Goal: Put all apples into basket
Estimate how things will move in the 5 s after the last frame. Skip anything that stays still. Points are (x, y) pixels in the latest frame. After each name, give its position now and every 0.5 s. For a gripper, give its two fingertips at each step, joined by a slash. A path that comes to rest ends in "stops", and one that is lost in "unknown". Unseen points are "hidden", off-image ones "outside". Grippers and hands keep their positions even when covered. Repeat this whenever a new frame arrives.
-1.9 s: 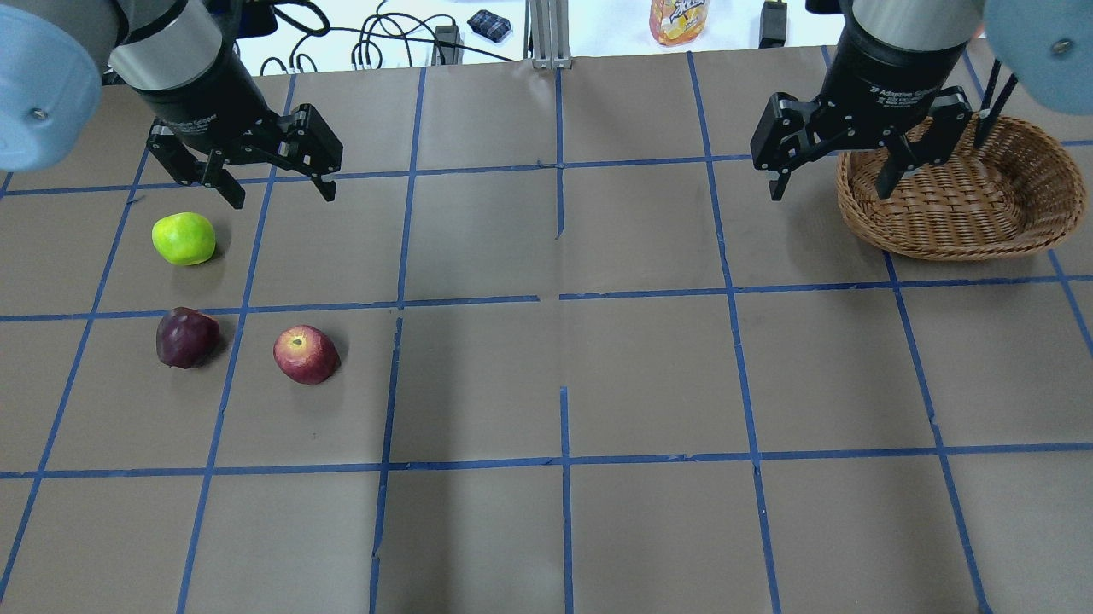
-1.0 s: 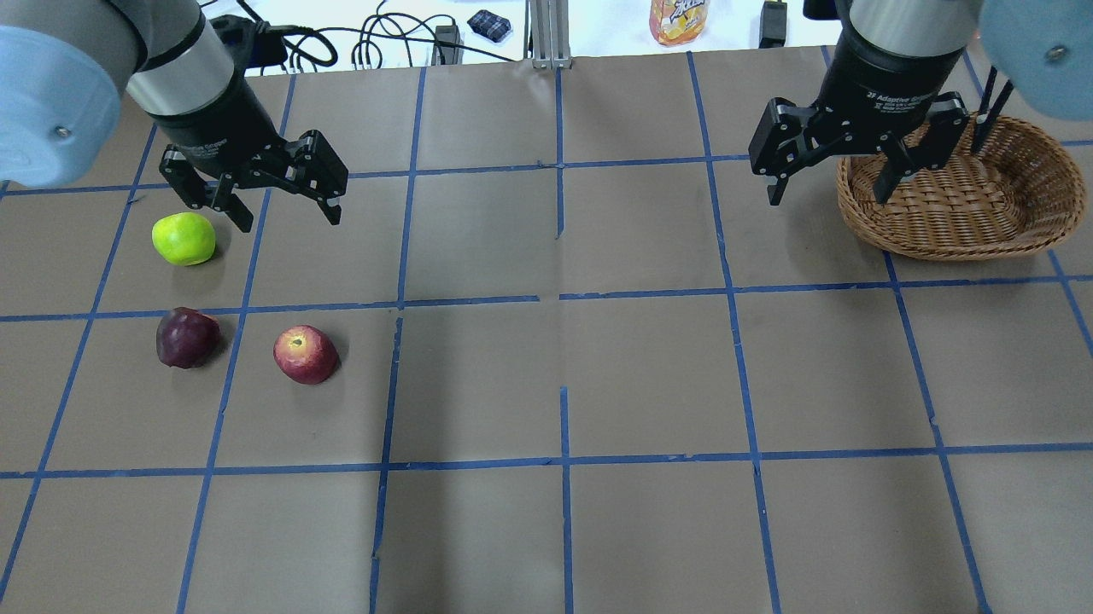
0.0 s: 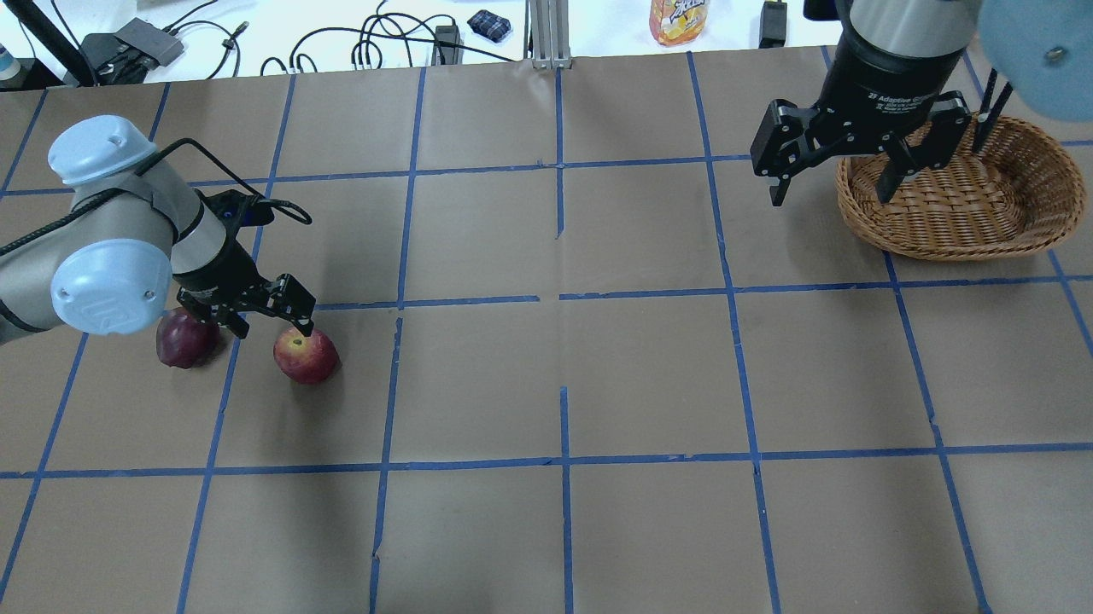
red apple: (306, 355) (306, 355) (306, 355) (304, 355) (304, 351) (338, 318) (478, 281) (553, 289) (566, 286) stops
robot's left gripper: (249, 331)/(309, 329) (261, 352)/(317, 348) (271, 350)/(326, 345) (272, 346)/(328, 340) (279, 359)/(333, 353) (302, 320)/(349, 314) (457, 286)/(504, 269) (536, 294)/(582, 274) (508, 277)/(567, 259) (376, 243)/(438, 233) (210, 265)/(270, 270)
robot's right gripper: (778, 199)/(875, 196) (779, 201)/(876, 198) (778, 203)/(875, 200) (778, 203)/(875, 201) (778, 205)/(875, 202) (778, 205)/(875, 202) (778, 206)/(875, 203) (778, 209)/(875, 206) (761, 238)/(851, 235) (710, 223)/(791, 223) (588, 228)/(655, 240)

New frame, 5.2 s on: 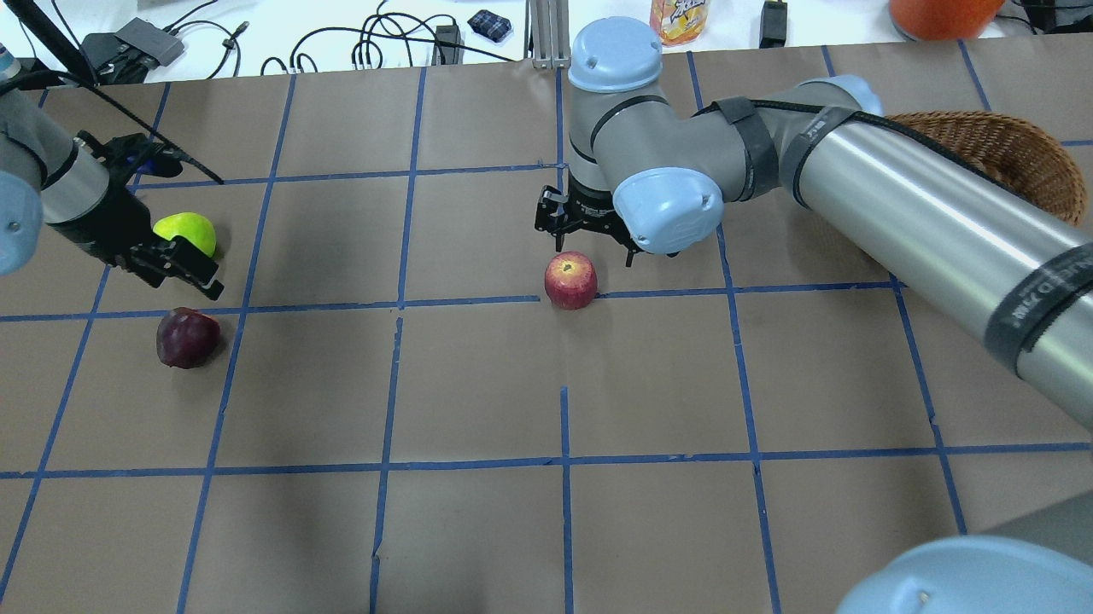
red apple: (570, 280) (570, 280) (573, 277) (605, 247) (658, 207) (839, 160) (959, 163) (979, 181) (953, 191) stops
dark purple apple: (188, 338) (188, 338) (188, 337) (190, 333) (197, 324) (306, 294) (449, 270) (533, 255) stops
robot's left gripper: (164, 283)/(218, 294) (121, 311)/(171, 328) (136, 324)/(184, 340) (157, 337)/(203, 351) (174, 322)/(213, 334) (271, 292)/(315, 298) (443, 267)/(494, 259) (516, 264)/(564, 251) (506, 249)/(565, 233) (368, 204)/(431, 197) (183, 199)/(244, 196)
robot's right gripper: (565, 247)/(628, 261) (545, 269)/(605, 284) (541, 273)/(598, 286) (553, 273)/(602, 281) (627, 202)/(682, 215) (820, 143)/(882, 152) (955, 166)/(1015, 166) (959, 180)/(1014, 178) (931, 191)/(981, 193) (931, 182)/(991, 184) (836, 145)/(903, 154)

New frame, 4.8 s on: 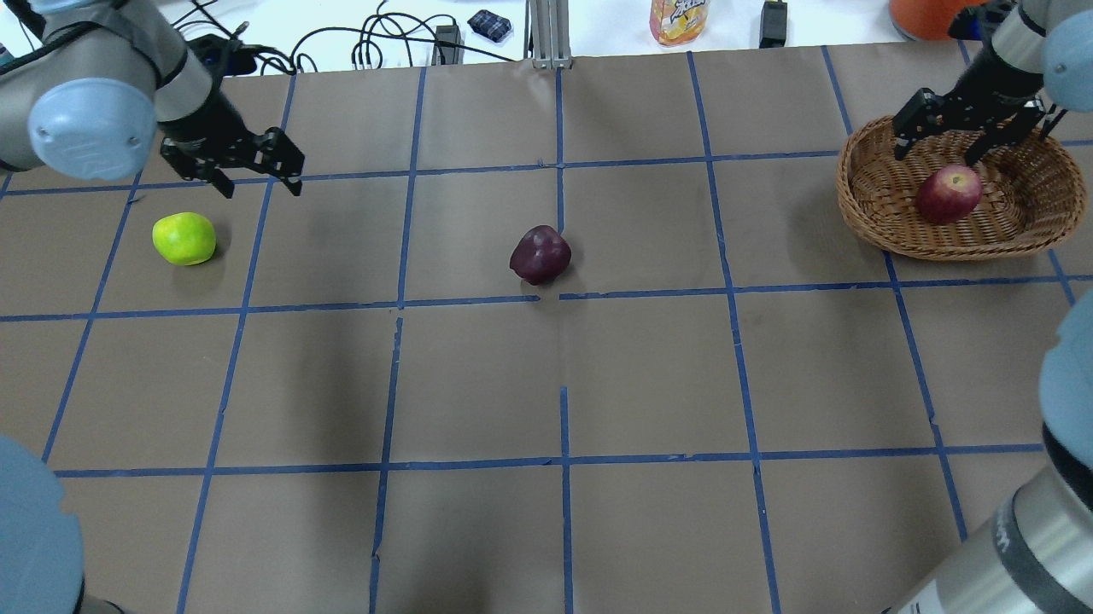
dark purple apple: (540, 254) (537, 251) (536, 251) (536, 251) (535, 251) (535, 251) (553, 233) (662, 191) (868, 164) (990, 154) (1026, 145)
green apple: (184, 239) (184, 239) (184, 239) (189, 235) (197, 228) (206, 222) (265, 220) (395, 224) (508, 242) (557, 252) (571, 245)
robot's left gripper: (239, 192)/(301, 190) (142, 217)/(201, 211) (137, 228)/(193, 224) (150, 237)/(204, 233) (157, 243)/(209, 239) (158, 228)/(207, 225) (232, 219)/(280, 213) (372, 229)/(421, 215) (498, 246)/(549, 230) (527, 254)/(581, 236) (467, 174)/(534, 153)
robot's right gripper: (899, 155)/(965, 160) (715, 148)/(780, 167) (598, 172)/(651, 208) (538, 207)/(581, 245) (525, 219)/(567, 257) (526, 230)/(565, 265) (530, 223)/(567, 254) (637, 169)/(684, 195) (859, 150)/(920, 164) (965, 139)/(1032, 142) (999, 131)/(1062, 128)

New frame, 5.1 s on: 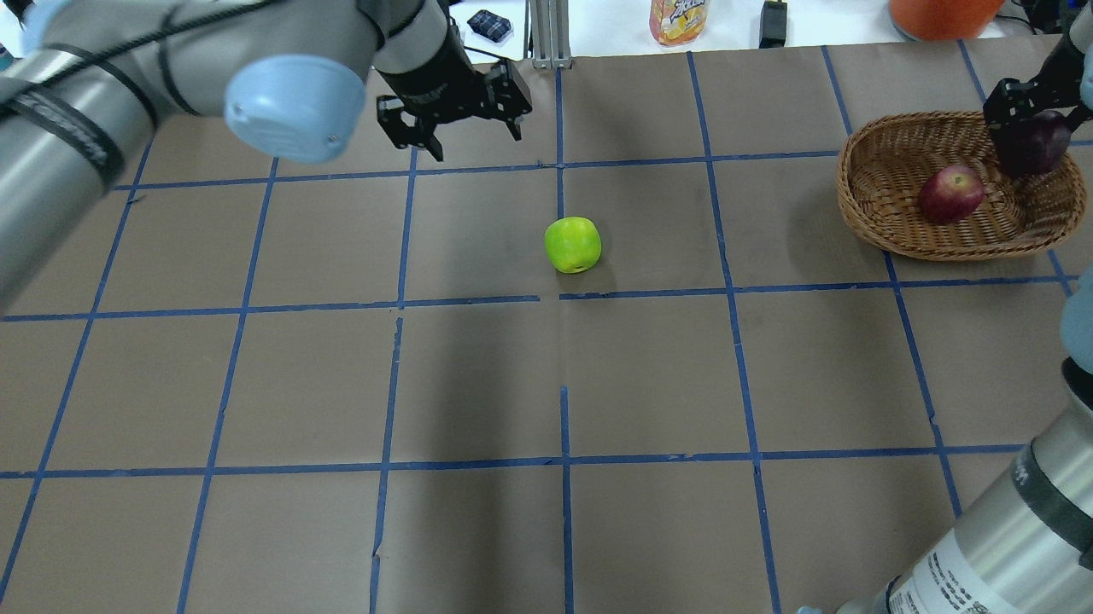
dark purple apple: (1031, 143) (1017, 146) (994, 150) (985, 156) (989, 160) hidden hidden (989, 160) (989, 160) (989, 160) hidden
green apple: (574, 244) (574, 244) (574, 244) (574, 244) (574, 244) (574, 244) (574, 244) (574, 244) (575, 245) (585, 222) (701, 153)
robot's left gripper: (445, 159)/(515, 139) (274, 143)/(360, 135) (233, 139)/(320, 134) (224, 145)/(313, 139) (227, 153)/(316, 146) (232, 157)/(320, 150) stops
robot's right gripper: (1000, 132)/(1063, 129) (994, 128)/(1056, 129) (1001, 121)/(1076, 123) (908, 110)/(985, 114) (720, 135)/(789, 141) (592, 180)/(654, 177) (540, 219)/(599, 210) (544, 233)/(602, 220) (548, 247)/(603, 235) (553, 236)/(603, 224) (663, 145)/(720, 137)

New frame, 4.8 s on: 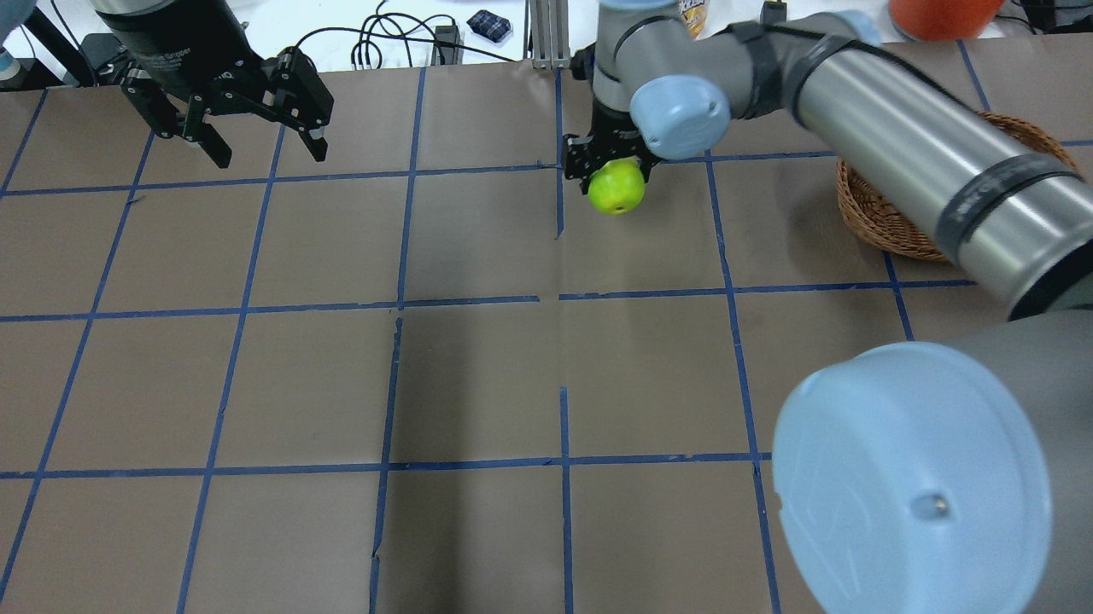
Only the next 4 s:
green apple: (617, 186) (816, 120) (912, 141) (909, 175) (906, 205) stops
robot's right gripper: (594, 186)/(648, 176) (796, 114)/(857, 111) (880, 140)/(939, 137) (885, 179)/(942, 178) (898, 163)/(964, 161) (885, 128)/(964, 129) (781, 164)/(868, 173) (774, 203)/(869, 215) (769, 210)/(867, 220)

